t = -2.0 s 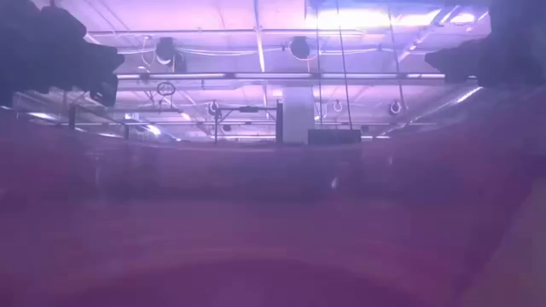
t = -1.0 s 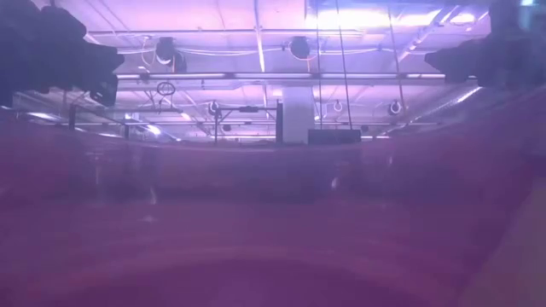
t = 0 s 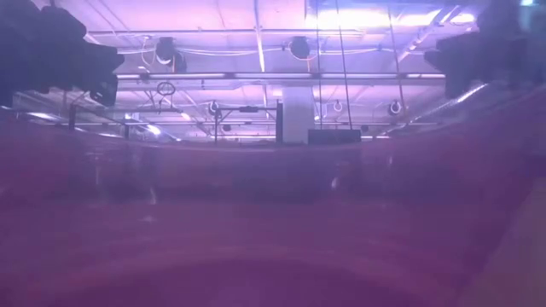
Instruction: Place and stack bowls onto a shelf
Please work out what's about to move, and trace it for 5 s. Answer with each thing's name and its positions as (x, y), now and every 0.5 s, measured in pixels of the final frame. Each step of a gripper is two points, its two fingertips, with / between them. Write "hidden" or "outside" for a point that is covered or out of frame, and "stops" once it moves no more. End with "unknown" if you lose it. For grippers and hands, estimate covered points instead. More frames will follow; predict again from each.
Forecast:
robot's right gripper: (437, 65)/(426, 74) (431, 26)/(425, 38) (428, 27)/(428, 34) (434, 9)/(434, 13) (477, 60)/(469, 67) (516, 109)/(516, 119) (492, 153)/(497, 161) (484, 149)/(486, 156) (478, 153)/(478, 162) (500, 161)/(507, 168) (513, 165)/(518, 170)

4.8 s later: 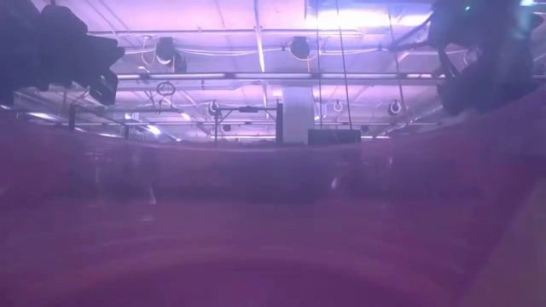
yellow bowl: hidden hidden hidden hidden hidden (356, 66) (277, 70) (246, 97) (238, 115) (235, 130) (234, 150)
robot's left gripper: (123, 51)/(116, 44) (123, 51)/(116, 44) (123, 51)/(116, 44) (123, 51)/(116, 44) (120, 23)/(113, 15) (123, 16)/(116, 8) outside outside outside stops
robot's right gripper: (510, 164)/(516, 169) (513, 170)/(517, 174) (536, 210)/(541, 214) (516, 202)/(516, 202) (441, 109)/(441, 109) (343, 65)/(343, 65) (269, 72)/(269, 72) (236, 104)/(236, 104) (225, 102)/(225, 102) (228, 140)/(228, 140) (237, 159)/(237, 159)

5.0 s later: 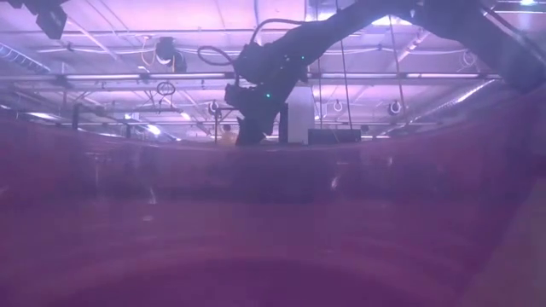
black metal shelf: (181, 149) (181, 149) (181, 149) (181, 149) (181, 149) (181, 149) (179, 149) (174, 149) (169, 149) stops
robot's left gripper: outside outside outside outside outside outside outside outside outside outside (93, 32)/(92, 29)
robot's right gripper: (237, 159)/(237, 159) (235, 157)/(235, 157) (228, 152)/(229, 153) (214, 90)/(215, 90) (274, 97)/(274, 97) (300, 118)/(300, 118) (283, 124)/(283, 124) (277, 117)/(277, 117) (315, 57)/(315, 57) outside outside

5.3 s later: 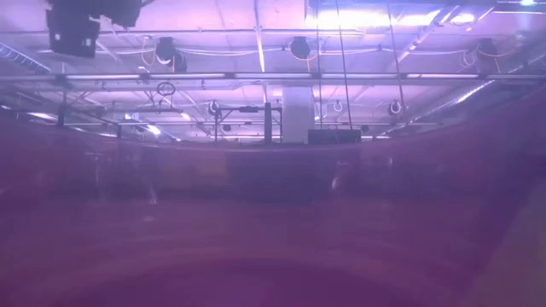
orange bowl: hidden hidden hidden hidden hidden (36, 138) (96, 60) (137, 93) (136, 110) (136, 127) (121, 145)
robot's left gripper: (74, 47)/(75, 34) (68, 81)/(69, 71) (39, 102)/(49, 101) (25, 142)/(36, 141) outside/(4, 174) (15, 133)/(15, 133) (120, 47)/(120, 47) (153, 87)/(153, 86) (153, 121)/(153, 121) (148, 126)/(148, 126) (133, 146)/(133, 146)

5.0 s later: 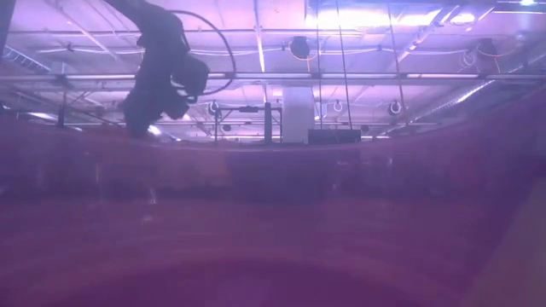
robot's left gripper: (133, 146)/(133, 146) (139, 151)/(140, 151) (135, 128)/(137, 127) (178, 73)/(181, 70) (167, 10)/(171, 6) outside outside outside (224, 36)/(218, 32) (246, 101)/(238, 99) (252, 120)/(242, 117)
robot's right gripper: outside outside outside outside (359, 71)/(359, 71) (345, 86)/(338, 86) (331, 128)/(324, 126) (328, 117)/(321, 116) (347, 77)/(343, 76) (375, 42)/(372, 42) (387, 29)/(383, 30)

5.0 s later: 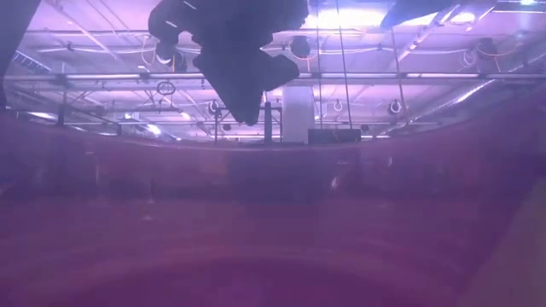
dark gray bowl: hidden hidden hidden (239, 157) (210, 112) (182, 67) (162, 65) (149, 93) (135, 121) (127, 135) (128, 136)
robot's left gripper: (252, 120)/(242, 117) (263, 138)/(255, 136) (268, 170)/(261, 169) (218, 150)/(218, 149) (233, 55)/(233, 55) (205, 32)/(205, 32) (159, 66)/(159, 66) (149, 95)/(149, 95) (153, 126)/(153, 126) (146, 134)/(149, 134) (147, 112)/(152, 111)

